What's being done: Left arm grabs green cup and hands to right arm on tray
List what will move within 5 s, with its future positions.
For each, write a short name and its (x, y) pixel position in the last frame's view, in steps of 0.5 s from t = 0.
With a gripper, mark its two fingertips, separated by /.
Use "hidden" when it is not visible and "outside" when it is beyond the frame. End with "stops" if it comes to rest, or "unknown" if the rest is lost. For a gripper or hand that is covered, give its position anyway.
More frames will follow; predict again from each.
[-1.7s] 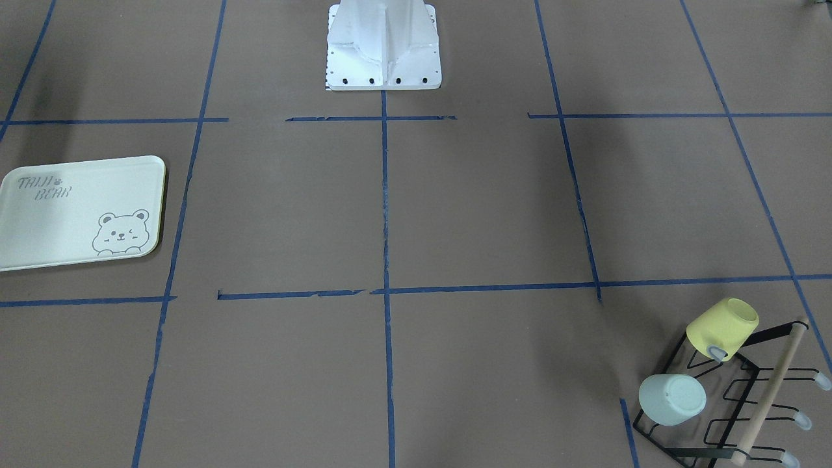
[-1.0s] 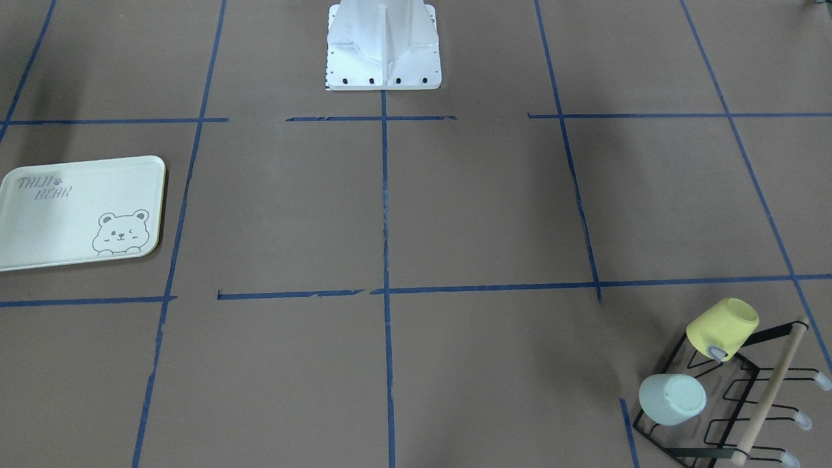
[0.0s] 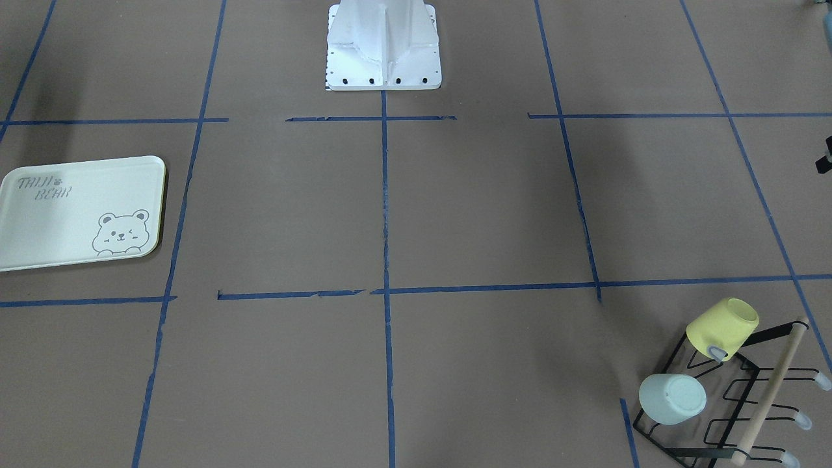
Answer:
pale green cup: (672, 398) (672, 398) (672, 398) (672, 398) (672, 398) (673, 398) (679, 397) (673, 366) (653, 306) (545, 250) (429, 208)
robot's left gripper: outside/(820, 170) (829, 266)/(771, 262) (768, 340)/(705, 342) (730, 389)/(668, 392) (716, 398)/(655, 401) (714, 406)/(656, 408) (703, 409)/(662, 411) (741, 407)/(693, 411) (715, 321)/(670, 330) (536, 243)/(501, 250) (443, 210)/(415, 214)
robot's right gripper: outside outside outside outside outside outside outside outside outside (23, 156)/outside (133, 150)/(93, 168)

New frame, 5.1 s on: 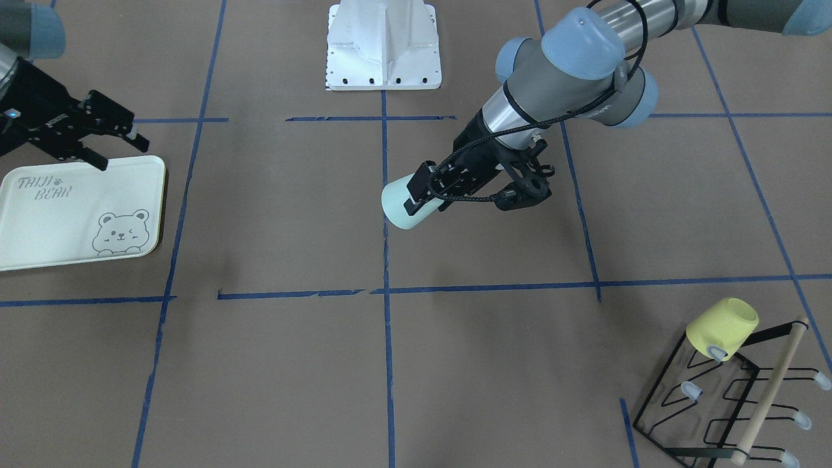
pale green cup: (411, 202) (389, 173) (387, 131) (389, 86) (387, 71) (385, 59) (384, 58) (383, 58) (383, 57) (383, 55) (369, 64)
robot's left gripper: (436, 208)/(409, 211) (408, 186)/(388, 182) (402, 145)/(396, 138) (393, 106)/(392, 104) (389, 83)/(392, 83) (384, 80)/(390, 81) (384, 81)/(389, 82) (382, 81)/(388, 82) (380, 80)/(386, 81) (381, 78)/(387, 79) (386, 73)/(396, 74)
robot's right gripper: (152, 146)/(114, 164) (241, 93)/(213, 119) (292, 39)/(270, 76) outside/(318, 43) outside/(342, 33) outside/(358, 29) outside/(366, 37) outside/(368, 43) (385, 10)/(378, 38) (386, 25)/(385, 28) (385, 26)/(385, 28)

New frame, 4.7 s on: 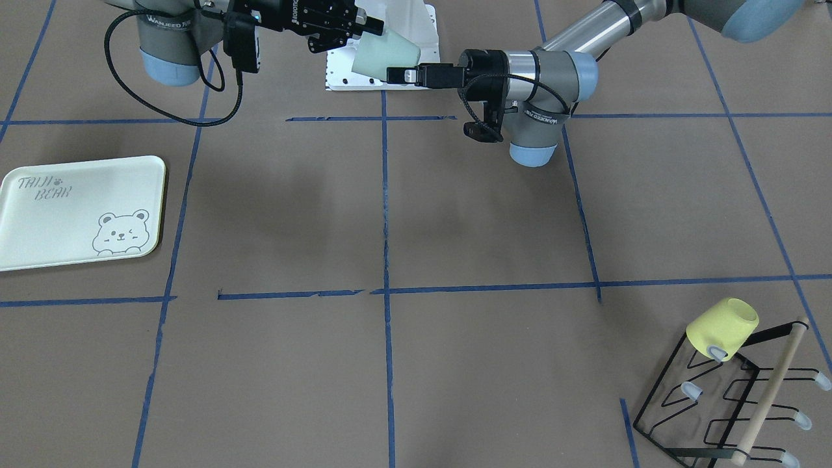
pale green cup: (383, 55) (363, 69) (342, 83) (307, 108) (204, 178) (148, 195) (108, 194) (67, 194) (60, 194) (70, 194) (70, 194)
robot's left gripper: (379, 75)/(385, 76) (391, 76)/(401, 77) (409, 92)/(421, 93) (436, 140)/(446, 136) (475, 187)/(465, 185) (530, 218)/(508, 217) (585, 234)/(560, 232) (596, 239)/(569, 239) (599, 240)/(572, 240) (599, 240)/(573, 240) (655, 239)/(627, 234)
robot's right gripper: (386, 26)/(385, 29) (385, 25)/(384, 27) (373, 28)/(373, 30) (308, 85)/(307, 86) (216, 167)/(215, 168) (110, 202)/(109, 202) (58, 192)/(56, 192) (65, 184)/(63, 184) (88, 187)/(86, 187) (93, 185)/(75, 186) (17, 159)/outside

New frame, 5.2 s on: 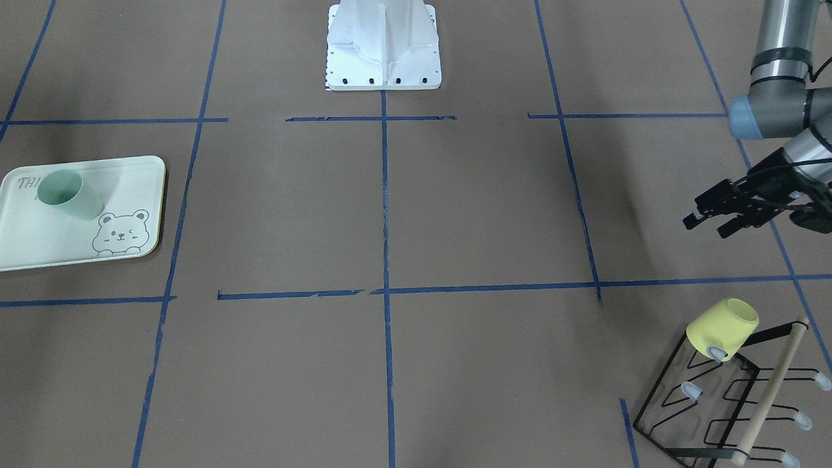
robot's left gripper: (712, 236)/(680, 228) outside/(799, 220) outside/(825, 180) outside/(824, 133) outside/(822, 123) outside/(823, 123) outside/(824, 128) outside/(825, 134) outside/(827, 135) outside/(829, 140) outside

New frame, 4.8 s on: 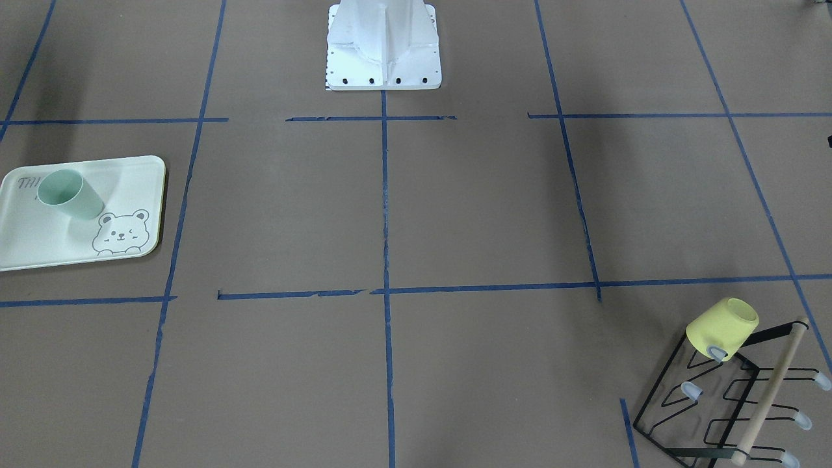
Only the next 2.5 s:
robot's left gripper: outside/(831, 145) outside outside outside outside outside

